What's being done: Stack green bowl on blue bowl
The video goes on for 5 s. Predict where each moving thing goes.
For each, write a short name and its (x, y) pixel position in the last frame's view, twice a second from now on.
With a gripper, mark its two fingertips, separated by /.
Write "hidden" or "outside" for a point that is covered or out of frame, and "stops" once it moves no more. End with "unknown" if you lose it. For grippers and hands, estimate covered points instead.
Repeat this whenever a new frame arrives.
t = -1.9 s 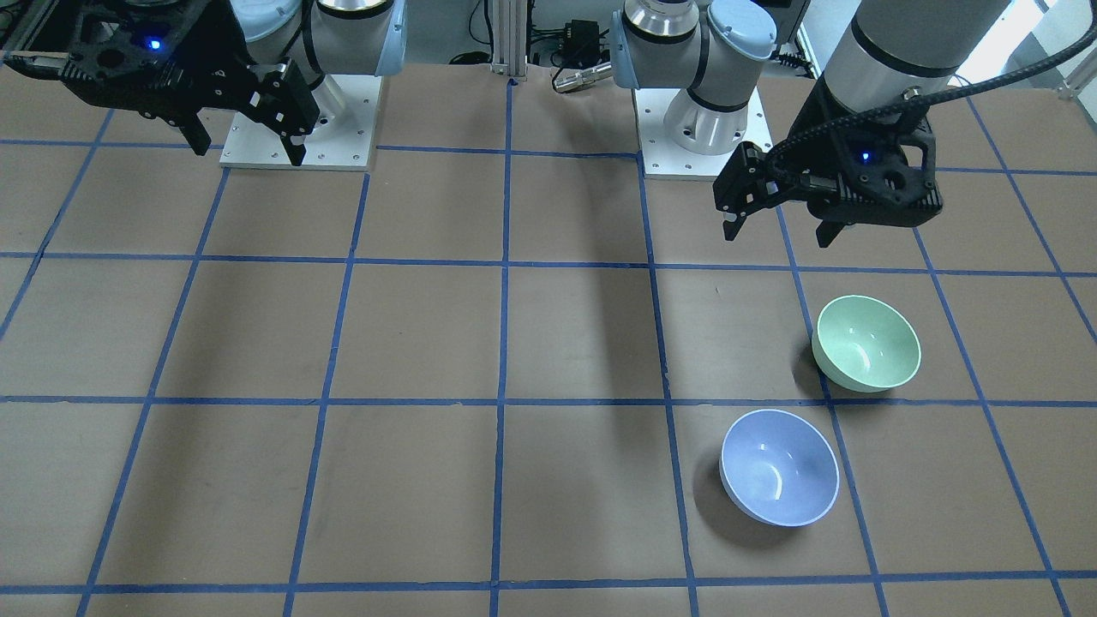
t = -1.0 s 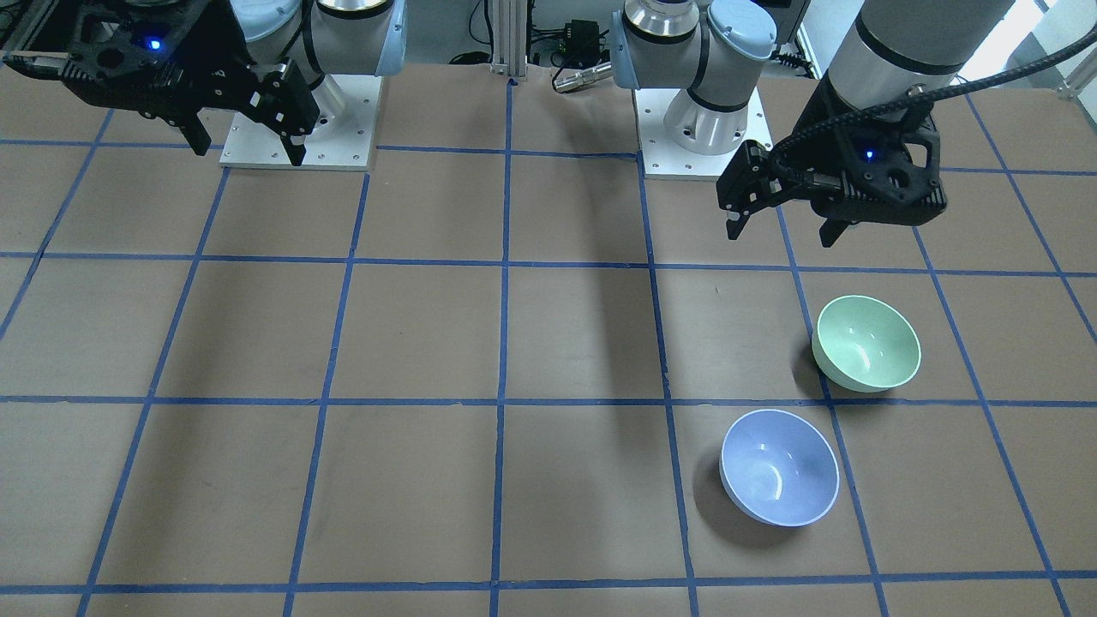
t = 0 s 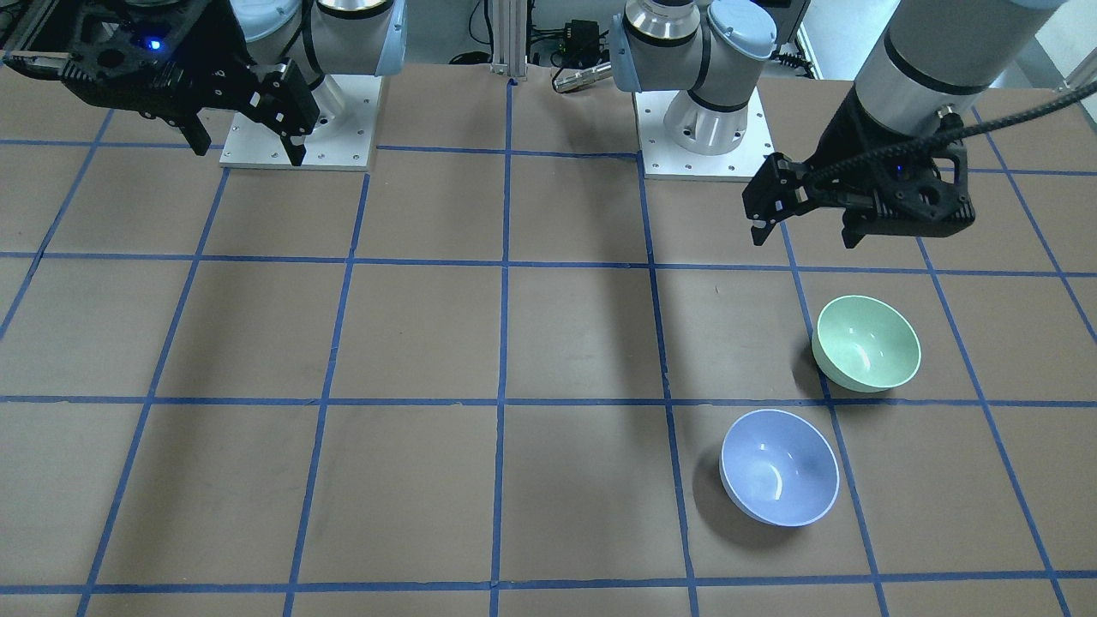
robot's left gripper: (841, 243)/(758, 240) (900, 265)/(826, 264) (932, 296)/(866, 291) (935, 327)/(874, 320) (938, 348)/(882, 337) (933, 359)/(879, 348) (920, 353)/(869, 346) (909, 349)/(861, 346) (900, 349)/(858, 345) (881, 350)/(872, 349) (881, 350)/(873, 349)

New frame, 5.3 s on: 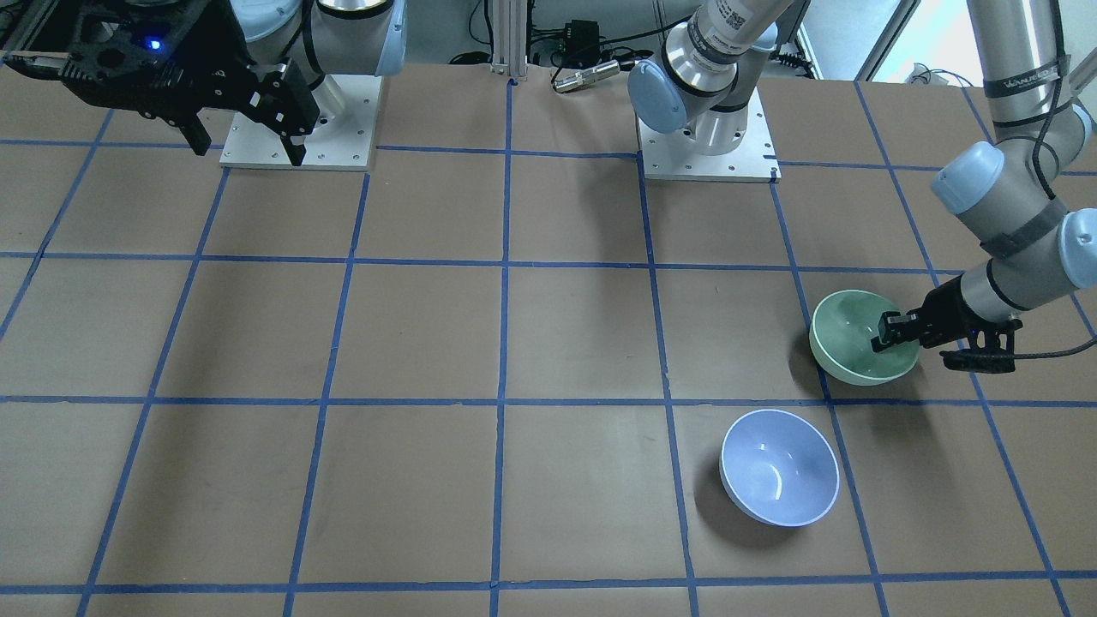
green bowl: (864, 338) (868, 331) (871, 326) (843, 360) (816, 394) (805, 420) (806, 442) (804, 457) (796, 461) (788, 464) (787, 464)
robot's left gripper: (880, 348)/(872, 347) (884, 341)/(880, 340) (894, 332)/(890, 332) (881, 355)/(876, 355) (844, 391)/(840, 392) (829, 424)/(825, 424) (837, 449)/(832, 449) (831, 453)/(826, 453) (832, 453)/(823, 454) (856, 450)/(815, 455) (857, 431)/(803, 436)

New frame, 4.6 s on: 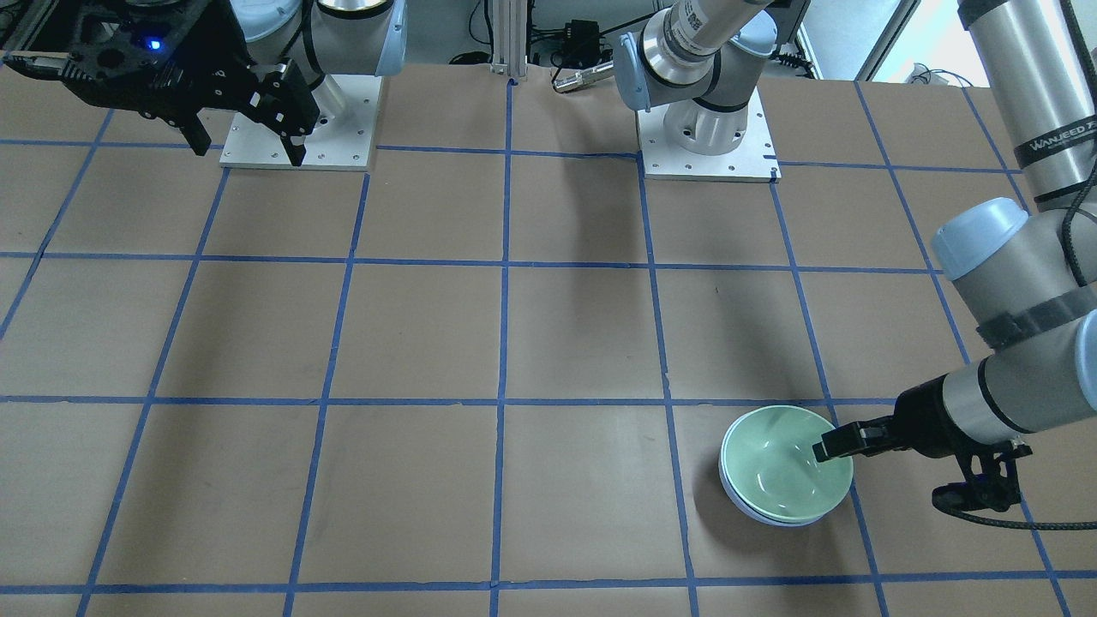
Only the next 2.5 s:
robot's left gripper: (859, 449)/(816, 454) (854, 426)/(797, 430) (822, 337)/(744, 336) (808, 236)/(727, 233) (816, 229)/(733, 225) (823, 247)/(736, 239)

